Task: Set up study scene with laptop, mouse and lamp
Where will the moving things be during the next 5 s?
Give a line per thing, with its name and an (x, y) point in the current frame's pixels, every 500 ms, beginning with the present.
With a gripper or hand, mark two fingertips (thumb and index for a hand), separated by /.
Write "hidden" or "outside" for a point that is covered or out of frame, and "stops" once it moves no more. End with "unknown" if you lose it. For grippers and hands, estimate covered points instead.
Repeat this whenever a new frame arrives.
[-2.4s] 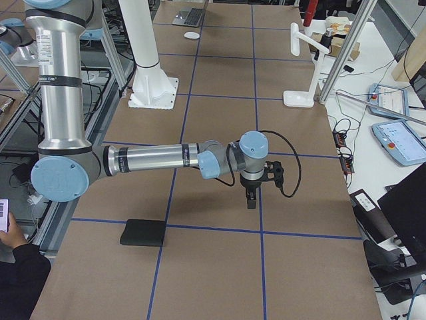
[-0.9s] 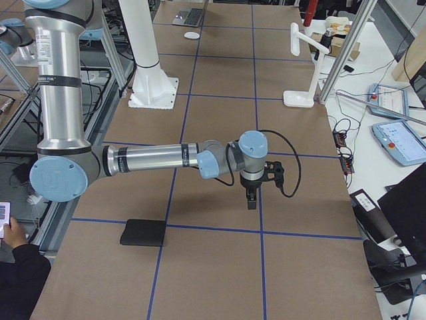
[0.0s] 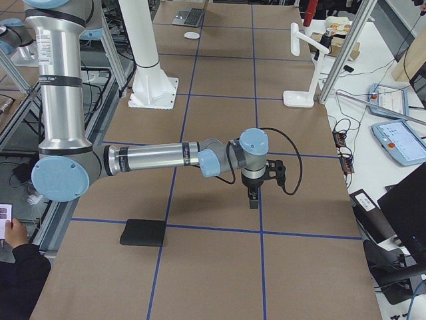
robot's right gripper: (251, 186)/(253, 207) (252, 184)/(255, 204) (252, 183)/(254, 204) (252, 181)/(254, 202) (251, 178)/(254, 198) (250, 177)/(253, 197) (249, 177)/(252, 197) stops

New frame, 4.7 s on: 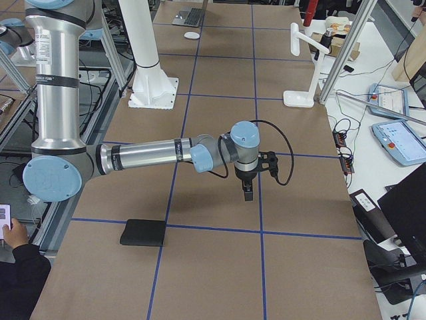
open grey laptop: (191, 15) (191, 15) (194, 15) (199, 14) (206, 16) (215, 26) (224, 37) (232, 49) (237, 65) (242, 74) (246, 83)
person's hand: (5, 226)/(13, 219) (2, 228)/(12, 218) (7, 221)/(9, 218) (9, 218)/(9, 218) (6, 225)/(12, 216) (6, 226)/(12, 216) (5, 226)/(12, 216) (4, 226)/(13, 216) stops
robot's left gripper: outside outside outside outside outside outside outside (246, 15)/(247, 15) (256, 33)/(256, 34) (260, 50)/(261, 50) (266, 58)/(267, 59)
robot's right gripper: (246, 179)/(248, 199) (247, 175)/(249, 195) (247, 175)/(248, 195) (246, 175)/(248, 195) (245, 177)/(247, 197) (245, 179)/(246, 199) (243, 179)/(244, 200) (242, 184)/(242, 205) (240, 184)/(240, 205) (240, 188)/(239, 208) (240, 188)/(239, 209)

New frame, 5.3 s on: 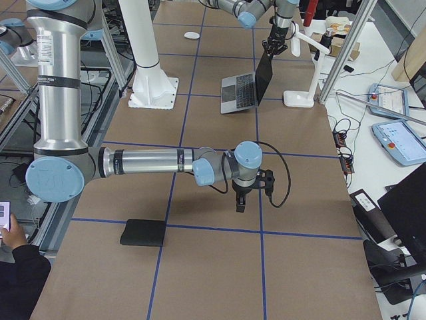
robot's left gripper: (269, 61)/(269, 61) (271, 65)/(272, 65) (267, 63)/(269, 63) (263, 62)/(270, 63) (252, 51)/(265, 52) (236, 32)/(247, 34) (231, 17)/(240, 22) (233, 5)/(236, 12) outside/(241, 2) outside outside
robot's right gripper: (240, 188)/(239, 208) (240, 188)/(239, 209) (240, 189)/(239, 210) (240, 191)/(239, 211) (240, 191)/(239, 212) (243, 189)/(242, 210) (246, 184)/(246, 204) (246, 183)/(246, 204) (244, 185)/(244, 206) (243, 186)/(243, 207) (225, 200)/(224, 221)

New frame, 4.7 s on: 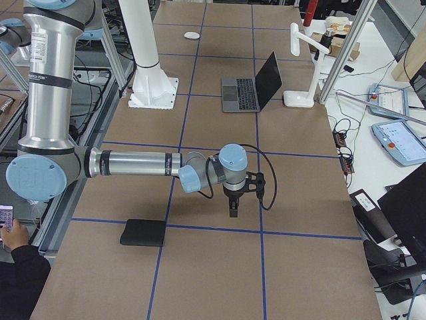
person's hand: (3, 228)/(15, 219) (5, 227)/(15, 220) (8, 225)/(15, 220) (9, 226)/(15, 219) (10, 220)/(12, 218) (11, 213)/(8, 217) (12, 213)/(8, 217) (12, 213)/(9, 217) (13, 213)/(9, 217) (5, 226)/(12, 214) (2, 232)/(13, 212)
robot's right gripper: (238, 191)/(237, 212) (215, 202)/(213, 223) (202, 193)/(198, 215) (200, 197)/(193, 217) (198, 202)/(194, 222) (188, 199)/(190, 219) (172, 204)/(180, 223) (165, 204)/(174, 221) (170, 209)/(182, 226) (171, 212)/(183, 230) (168, 216)/(179, 234)

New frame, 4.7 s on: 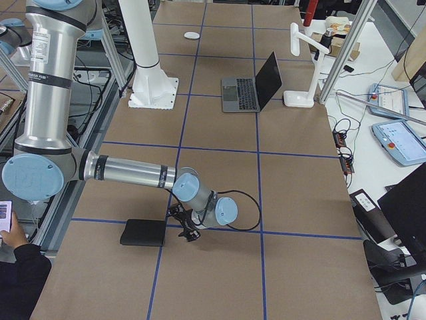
person's hand: (2, 232)/(13, 213) (3, 232)/(13, 212) (7, 223)/(10, 215) (11, 214)/(8, 217) (7, 224)/(13, 216) stops
robot's right gripper: (169, 215)/(180, 233) (168, 216)/(178, 233) (163, 217)/(173, 234) (159, 219)/(169, 236) (156, 221)/(165, 238) (152, 221)/(161, 238) (152, 217)/(161, 234) (153, 214)/(161, 229) (154, 212)/(160, 225) stops

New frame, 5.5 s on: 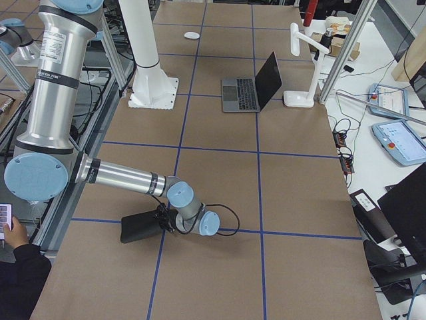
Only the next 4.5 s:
black mouse pad: (143, 225) (149, 213) (155, 201) (171, 187) (187, 172) (204, 156) (218, 148) (223, 144) (225, 141) (227, 139)
robot's right gripper: (154, 215)/(155, 217) (157, 206)/(157, 206) (162, 187)/(162, 187) (179, 168)/(179, 169) (193, 160)/(193, 160) (214, 143)/(214, 143) (235, 130)/(235, 130) (241, 128)/(240, 128) stops

